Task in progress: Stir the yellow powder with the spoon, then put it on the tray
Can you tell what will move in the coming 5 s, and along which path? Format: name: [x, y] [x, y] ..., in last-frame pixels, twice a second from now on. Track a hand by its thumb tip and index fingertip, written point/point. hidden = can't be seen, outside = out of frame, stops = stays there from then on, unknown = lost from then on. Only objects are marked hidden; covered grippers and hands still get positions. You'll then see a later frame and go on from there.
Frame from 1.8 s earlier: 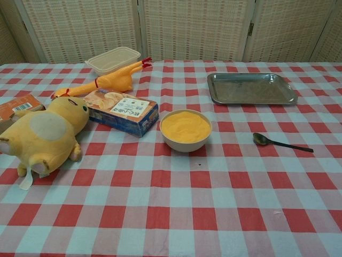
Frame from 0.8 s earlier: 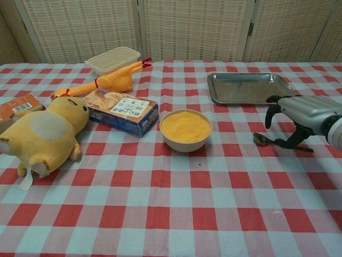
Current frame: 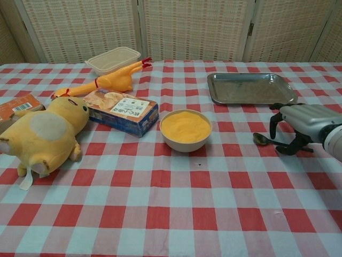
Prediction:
dark metal spoon: [280, 143] [280, 143] [280, 143] [278, 141] [273, 132] [229, 109] [196, 117] [196, 120] [198, 120] [195, 121] [193, 121]
five-fingered robot hand: [276, 148]/[273, 138] [275, 146]/[273, 139] [274, 147]/[274, 142] [272, 144]/[272, 139] [266, 135]/[267, 130] [223, 113]/[224, 109] [196, 121]/[194, 114] [204, 118]/[201, 109] [227, 124]/[224, 117] [226, 126]/[226, 122] [224, 127]/[224, 124]

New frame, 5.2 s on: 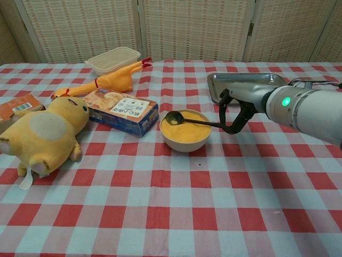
dark metal spoon: [193, 121] [192, 121] [191, 120] [191, 119] [189, 118] [191, 112] [190, 106] [191, 115] [196, 110] [199, 112] [201, 120]
five-fingered robot hand: [223, 127]/[223, 124] [221, 127]/[221, 124] [220, 127]/[221, 123] [219, 124]/[220, 119] [219, 118]/[219, 114] [220, 107]/[221, 104] [220, 102]/[220, 98] [221, 112]/[221, 108] [227, 106]/[227, 102] [230, 109]/[229, 105] [232, 115]/[232, 112]

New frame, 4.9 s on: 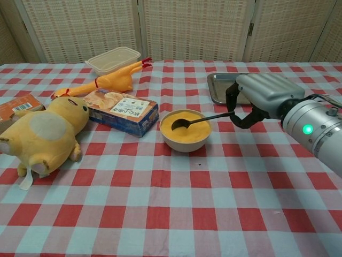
dark metal spoon: [200, 120] [205, 119] [204, 119] [201, 118] [198, 122] [196, 113] [199, 107] [194, 115] [194, 106] [205, 98] [240, 76]
five-fingered robot hand: [231, 116]/[231, 112] [238, 114]/[237, 110] [234, 113]/[234, 109] [233, 113]/[232, 109] [229, 116]/[229, 112] [227, 108]/[227, 105] [229, 105]/[230, 101] [225, 113]/[225, 109] [226, 102]/[227, 99] [236, 97]/[237, 94] [266, 76]/[267, 72]

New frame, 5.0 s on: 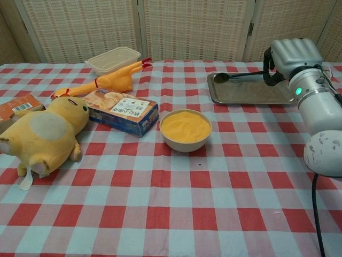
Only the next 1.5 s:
dark metal spoon: [239, 75] [251, 89] [248, 97] [248, 97]
five-fingered robot hand: [266, 75]/[266, 71] [273, 92]/[274, 88] [275, 90]/[277, 52] [326, 127]/[305, 65]

